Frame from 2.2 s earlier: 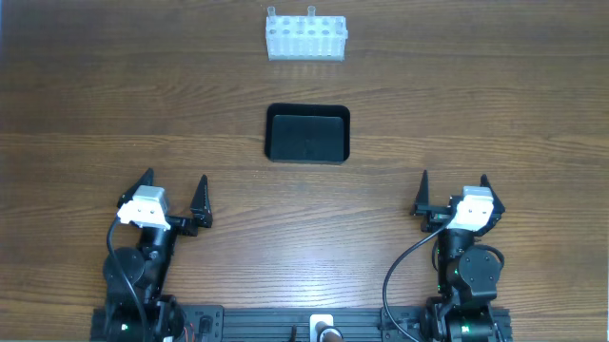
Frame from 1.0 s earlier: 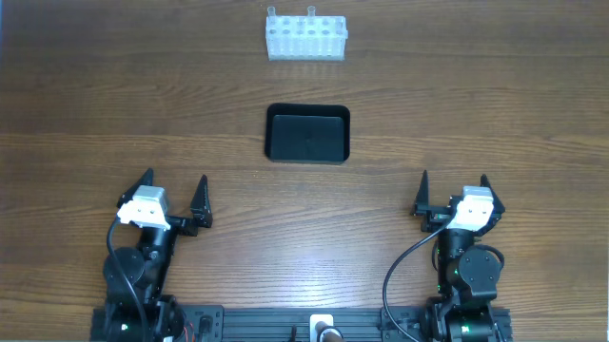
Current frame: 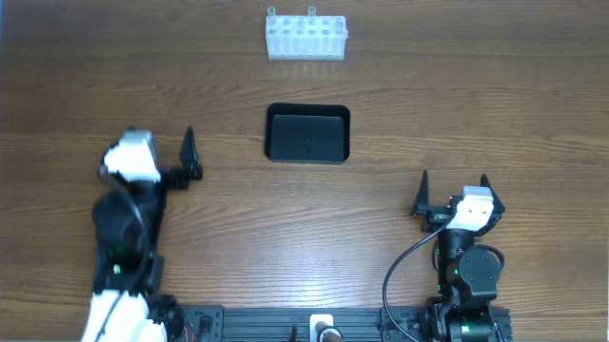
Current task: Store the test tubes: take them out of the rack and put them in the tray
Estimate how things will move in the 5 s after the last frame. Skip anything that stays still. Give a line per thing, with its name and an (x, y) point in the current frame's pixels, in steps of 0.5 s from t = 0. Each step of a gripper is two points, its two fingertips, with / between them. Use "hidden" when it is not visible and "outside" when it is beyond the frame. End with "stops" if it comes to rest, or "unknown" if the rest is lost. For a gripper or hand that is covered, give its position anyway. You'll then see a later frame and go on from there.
robot's left gripper: (135, 126)/(188, 127) (183, 25)/(234, 30) outside/(279, 1) outside/(293, 3) (257, 7)/(288, 11) (268, 9)/(286, 11) (271, 9)/(284, 11) (272, 9)/(283, 10) (272, 9)/(280, 10) (272, 9)/(278, 10) (275, 4)/(281, 5)

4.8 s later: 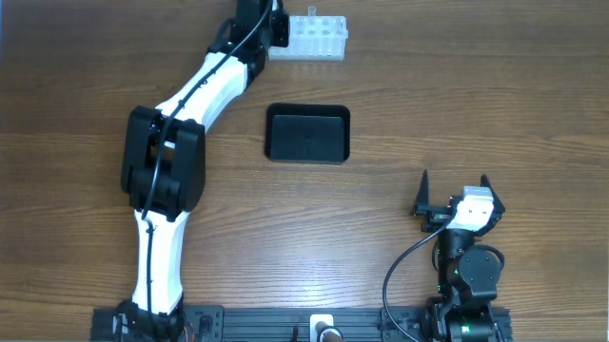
robot's left gripper: (273, 9)/(279, 10) outside (282, 39)/(288, 40) (284, 89)/(289, 89) (281, 106)/(286, 107) (280, 113)/(286, 114) (279, 85)/(303, 85) (291, 15)/(321, 14) (297, 32)/(324, 32) (292, 21)/(318, 19) (298, 19)/(313, 18)

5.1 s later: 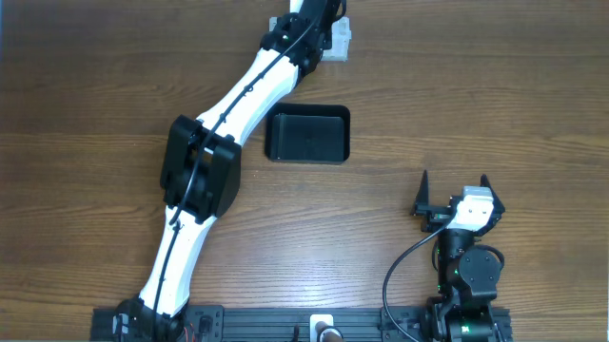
clear test tube 2: hidden hidden hidden hidden hidden (300, 108) (296, 124) (294, 135) stops
robot's left gripper: (299, 18)/(312, 17) (302, 21)/(311, 21) (304, 22)/(309, 22) (306, 12)/(311, 11) outside (300, 68)/(305, 68) (297, 105)/(302, 105) (296, 114)/(301, 114) (291, 112)/(305, 113) (251, 55)/(291, 52) outside

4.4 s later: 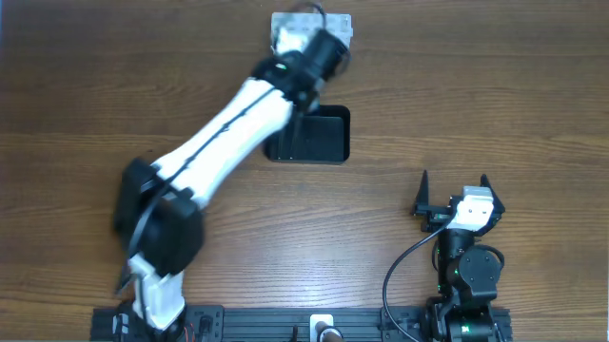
robot's left gripper: (267, 80)/(297, 79) outside (139, 42)/(199, 42) (140, 143)/(194, 147) (154, 168)/(203, 173) stops
robot's right gripper: (428, 172)/(481, 176) (428, 172)/(481, 176) (428, 172)/(481, 176) (428, 172)/(481, 176) (428, 172)/(481, 176) (428, 172)/(481, 176) (428, 172)/(481, 176) (428, 172)/(481, 176) (429, 170)/(483, 175) (429, 155)/(482, 160) (374, 85)/(424, 81)

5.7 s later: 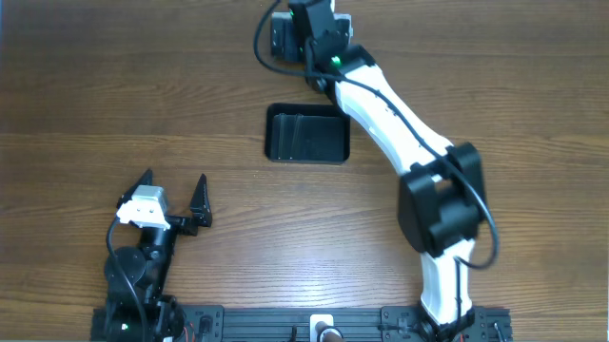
robot's right gripper: (280, 24)/(326, 25) (282, 11)/(326, 15) (288, 8)/(327, 11) (304, 15)/(325, 16) (310, 14)/(323, 15) (314, 14)/(320, 14) (317, 13)/(320, 13) outside (317, 72)/(319, 72) (308, 106)/(311, 107) (307, 114)/(313, 115)

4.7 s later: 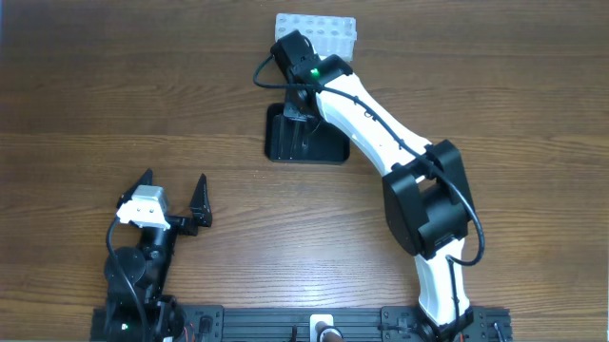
clear test tube 3: (306, 134) (311, 140) (320, 148) stops
clear test tube 4: (350, 46) (350, 46) (350, 46) hidden hidden hidden hidden hidden hidden hidden (324, 112)
robot's right gripper: (307, 110)/(311, 110) (304, 116)/(317, 118) (292, 84)/(326, 86) (340, 12)/(385, 17) (335, 23)/(375, 24) (341, 25)/(363, 25) (348, 23)/(354, 23) (350, 22)/(352, 22) outside (348, 10)/(352, 10) (325, 92)/(327, 93)

